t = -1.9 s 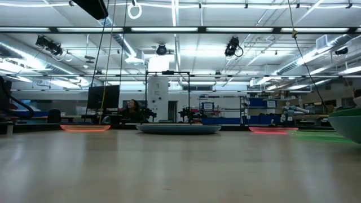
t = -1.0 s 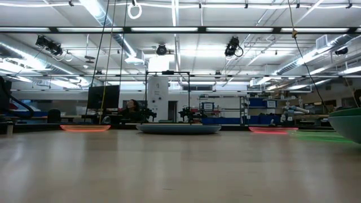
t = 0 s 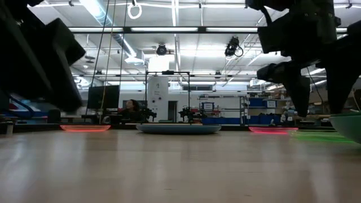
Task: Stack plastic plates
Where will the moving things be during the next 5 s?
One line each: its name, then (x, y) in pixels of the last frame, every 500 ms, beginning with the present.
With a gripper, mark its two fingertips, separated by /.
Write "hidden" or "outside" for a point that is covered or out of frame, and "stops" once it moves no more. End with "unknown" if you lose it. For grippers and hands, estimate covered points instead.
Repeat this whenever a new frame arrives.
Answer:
stack of teal, green, purple and beige plates: (360, 121) (360, 121) (360, 120) (324, 111) (243, 114) (219, 115) (205, 115) stops
robot's left gripper: (86, 94)/(58, 76) (79, 70)/(67, 55) (78, 71)/(66, 59) (63, 68)/(55, 61) (70, 71)/(68, 70) (72, 60)/(75, 55) (70, 45)/(71, 35) (100, 78)/(105, 73) (106, 87)/(108, 87) (107, 73)/(108, 66) (117, 67)/(118, 60)
robot's right gripper: (339, 113)/(306, 116) outside/(321, 119) (335, 131)/(314, 131) (244, 117)/(240, 117) (218, 114)/(219, 115) (224, 117)/(227, 118) (254, 110)/(259, 112) (302, 70)/(288, 76) (308, 104)/(286, 101) (284, 113)/(261, 107) (284, 130)/(259, 120)

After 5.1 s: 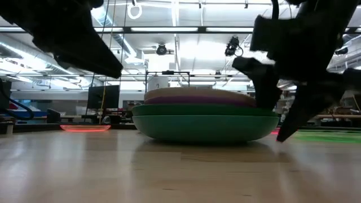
stack of teal, green, purple and beige plates: (205, 115) (208, 117) (221, 109) (197, 75) (186, 98) (182, 110) (182, 116) stops
robot's left gripper: (120, 71)/(122, 64) (118, 66)/(119, 59) (93, 63)/(93, 60) (83, 112)/(84, 111) (88, 72)/(88, 69) (87, 59)/(88, 55) (90, 56)/(92, 52) (101, 60)/(107, 54) (105, 77)/(111, 73) (105, 86)/(111, 82) (105, 85)/(111, 83)
robot's right gripper: (282, 140)/(259, 129) (276, 134)/(266, 130) (277, 112)/(274, 111) (234, 78)/(232, 77) (201, 93)/(200, 93) (198, 113)/(197, 112) (196, 119)/(194, 117) (197, 111)/(193, 107) (228, 89)/(229, 86) (265, 125)/(269, 122) (268, 131)/(270, 129)

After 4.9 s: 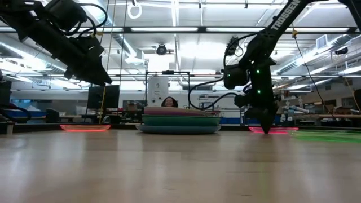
translucent pink plate: (273, 130) (274, 123) (290, 99) (318, 95) (326, 118) (327, 132) (325, 129) (316, 125) (233, 65) (192, 88) (173, 103)
translucent green plate: (329, 135) (329, 135) (329, 135) (329, 135) (329, 135) (329, 135) (326, 131) (316, 127) (233, 67) (192, 90) (173, 104)
robot's left gripper: (105, 85)/(111, 83) (115, 77)/(118, 73) (124, 50)/(122, 40) (117, 25)/(107, 8) (124, 33)/(115, 16) (128, 31)/(120, 14) (110, 80)/(108, 69) (105, 99)/(109, 95) (99, 107)/(104, 108) (110, 85)/(114, 84) (109, 96)/(114, 94)
robot's right gripper: (267, 132)/(270, 129) (271, 126)/(271, 126) (283, 87)/(283, 86) (339, 85)/(339, 85) (350, 115)/(348, 114) outside/(360, 115) outside/(359, 136) (346, 127)/(345, 127) (242, 57)/(242, 57) (193, 93)/(193, 93) (186, 107)/(186, 107)

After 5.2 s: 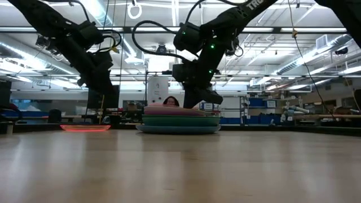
translucent orange plate: (85, 128) (85, 128) (85, 128) (85, 128) (89, 123) (107, 106) (152, 80) (179, 93) (176, 105) hidden hidden
robot's left gripper: (108, 97)/(114, 95) (101, 101)/(108, 100) (105, 117)/(112, 118) (102, 129)/(108, 131) (106, 130)/(106, 130) (116, 98)/(116, 98) (157, 72)/(157, 72) (181, 86)/(181, 86) (181, 102)/(181, 102) (180, 103)/(182, 104) (177, 63)/(179, 58)
robot's right gripper: (186, 108)/(185, 107) (187, 77)/(184, 72) (200, 63)/(199, 61) (201, 63)/(199, 61) (201, 63)/(199, 61) (207, 64)/(204, 62) (231, 58)/(228, 54) (243, 37)/(242, 35) (236, 35)/(236, 33) (224, 39)/(224, 40) (211, 50)/(211, 52)

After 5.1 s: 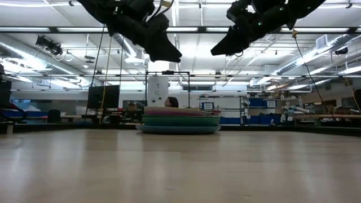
robot's left gripper: (178, 62)/(180, 57) (184, 54)/(186, 49) (166, 43)/(166, 36) (119, 31)/(118, 24) (103, 40)/(100, 32) (101, 44)/(98, 39) (99, 36)/(98, 35) (98, 38)/(98, 38) (98, 45)/(98, 45) stops
robot's right gripper: (211, 51)/(212, 53) (214, 47)/(214, 50) (224, 62)/(224, 65) (261, 45)/(260, 48) (284, 33)/(281, 38) (283, 51)/(282, 52) (281, 54)/(281, 54) stops

